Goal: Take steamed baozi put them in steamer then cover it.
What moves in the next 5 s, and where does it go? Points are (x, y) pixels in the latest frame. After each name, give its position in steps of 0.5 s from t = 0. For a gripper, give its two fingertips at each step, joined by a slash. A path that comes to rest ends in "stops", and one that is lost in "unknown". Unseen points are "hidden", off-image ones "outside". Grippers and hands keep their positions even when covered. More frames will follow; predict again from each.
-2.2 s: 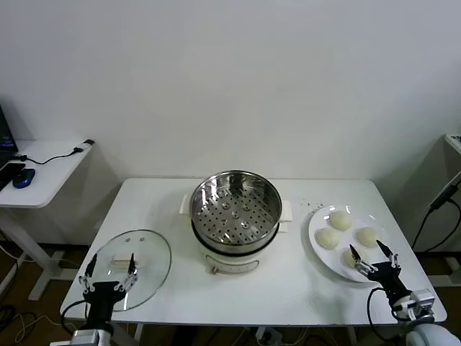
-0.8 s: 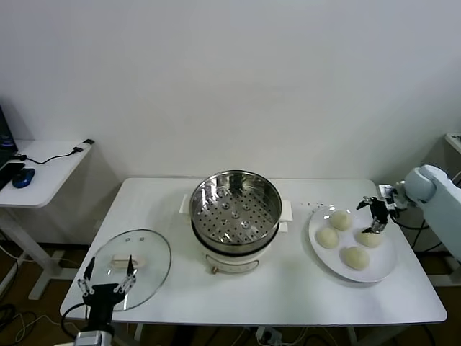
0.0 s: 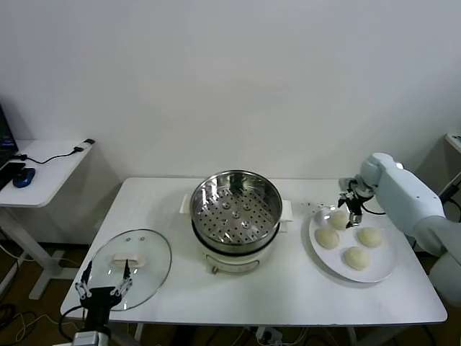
white steamed baozi: (341, 220) (341, 220) (340, 219) (338, 206) (303, 166) (256, 166) (242, 182) (237, 199) stops
robot's left gripper: (91, 262)/(126, 260) (92, 263)/(128, 261) (92, 264)/(128, 262) (92, 265)/(128, 263) (93, 267)/(129, 266) (90, 271)/(127, 270) (88, 274)/(124, 272) (88, 277)/(124, 275) (88, 278)/(124, 276) stops
robot's right gripper: (342, 212)/(349, 233) (341, 214)/(349, 235) (342, 216)/(347, 231) (337, 196)/(344, 210) (287, 155)/(303, 166) (238, 170)/(257, 172) (226, 195)/(244, 194) (227, 202)/(249, 201) (230, 185)/(256, 187) (274, 156)/(292, 176) (320, 196)/(327, 219)

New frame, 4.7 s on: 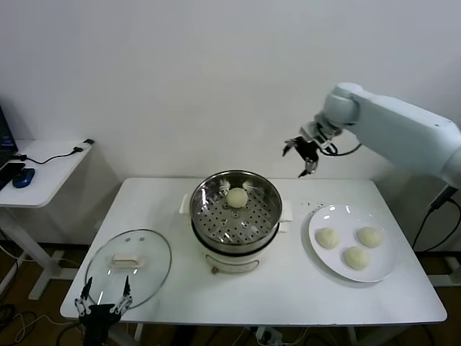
white steamed baozi: (328, 238) (328, 238) (328, 238) (327, 235) (321, 220) (304, 189) (254, 176) (225, 197) (216, 215) stops
robot's left gripper: (91, 278)/(127, 276) (89, 282)/(125, 280) (90, 281)/(126, 280) (91, 283)/(127, 282) (91, 284)/(127, 283) (99, 281)/(134, 281) (102, 277)/(137, 278) (100, 278)/(135, 279) (101, 278)/(136, 279) (102, 278)/(137, 280) (105, 276)/(140, 278)
robot's right gripper: (298, 166)/(310, 189) (326, 211)/(333, 234) (331, 231)/(336, 253) (329, 233)/(332, 251) (328, 228)/(331, 242) (300, 176)/(302, 191) (247, 172)/(249, 188) (224, 197)/(226, 213) (218, 208)/(220, 230) (229, 195)/(232, 219) (284, 190)/(291, 214)

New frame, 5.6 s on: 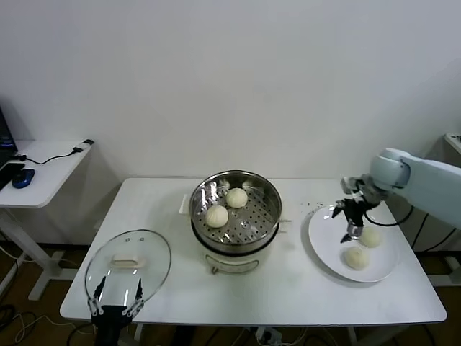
white steamed baozi: (356, 257) (356, 257) (356, 257) (352, 253) (323, 220) (286, 177) (247, 198) (240, 230) (238, 232) stops
robot's left gripper: (105, 277)/(140, 279) (108, 280)/(142, 282) (106, 282)/(141, 284) (106, 282)/(141, 284) (105, 283)/(139, 285) (102, 284)/(137, 286) (95, 288)/(131, 289) (95, 292)/(130, 293) (95, 292)/(130, 293) (96, 291)/(132, 292) (96, 289)/(132, 290)
robot's right gripper: (339, 226)/(347, 251) (355, 246)/(364, 272) (354, 250)/(362, 273) (351, 251)/(357, 267) (333, 209)/(344, 223) (274, 172)/(292, 178) (236, 206)/(255, 207) (231, 237)/(250, 236) (224, 235)/(253, 233) (239, 197)/(266, 206) (302, 177)/(315, 201)

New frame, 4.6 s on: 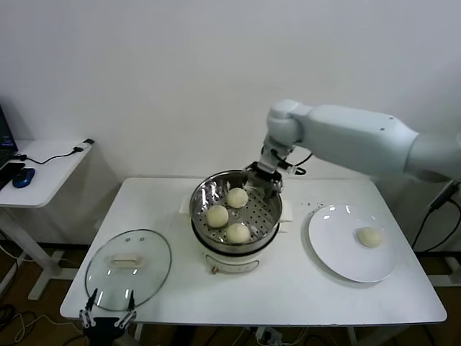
white steamed baozi: (370, 236) (370, 236) (370, 236) (370, 236) (370, 236) (360, 225) (345, 206) (297, 178) (267, 187) (256, 203) (255, 212)
robot's left gripper: (97, 289)/(132, 290) (97, 289)/(132, 290) (101, 289)/(136, 290) (99, 292)/(134, 293) (100, 294)/(135, 295) (102, 296)/(137, 297) (105, 297)/(139, 298) (111, 290)/(145, 292) (112, 287)/(147, 290) stops
robot's right gripper: (251, 184)/(275, 200) (321, 187)/(331, 211) (365, 217)/(372, 241) (374, 228)/(383, 252) (370, 230)/(378, 253) (370, 232)/(376, 248) (352, 207)/(356, 223) (294, 170)/(297, 186) (267, 185)/(270, 201) (259, 200)/(262, 216) (258, 203)/(262, 225)

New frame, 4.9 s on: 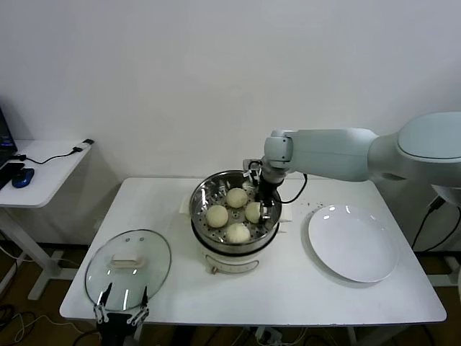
robot's left gripper: (112, 284)/(146, 287) (113, 282)/(147, 285) (113, 281)/(147, 284) (106, 278)/(141, 281) (102, 277)/(137, 280) (91, 265)/(125, 274) (115, 248)/(127, 267) (123, 248)/(129, 267) (121, 237)/(126, 255) (122, 236)/(126, 248) (121, 238)/(121, 240)
robot's right gripper: (258, 204)/(262, 225) (257, 199)/(260, 222) (255, 179)/(257, 203) (262, 166)/(256, 191) (281, 158)/(266, 177) (314, 179)/(293, 191) (341, 207)/(318, 214) (352, 220)/(328, 227) (353, 225)/(329, 232) (353, 229)/(329, 236) (355, 228)/(331, 235)

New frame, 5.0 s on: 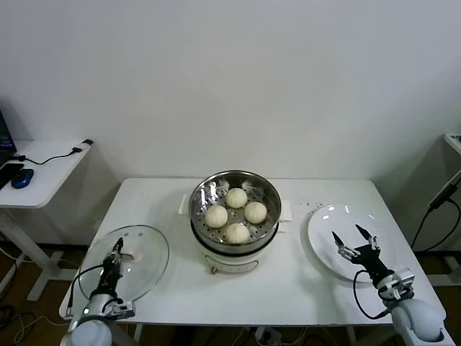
glass lid with white handle: (124, 265) (111, 254) (109, 223) (166, 204) (217, 198) (236, 202) (235, 206) stops
robot's left gripper: (121, 238)/(122, 240) (107, 226)/(108, 228) (98, 195)/(99, 197) (152, 169)/(153, 171) (212, 167)/(212, 169) (232, 172)/(232, 174) (233, 176)/(233, 178) (232, 178)/(232, 180) (230, 179)/(230, 184) (225, 177)/(227, 195) (205, 181)/(214, 203)
robot's right gripper: (355, 229)/(331, 235) (358, 226)/(333, 232) (357, 219)/(333, 226) (361, 216)/(337, 223) (365, 216)/(341, 222) (367, 216)/(342, 222) (367, 216)/(342, 222) (367, 216)/(342, 222) (368, 217)/(343, 223) (370, 217)/(345, 223) (372, 218)/(347, 223)

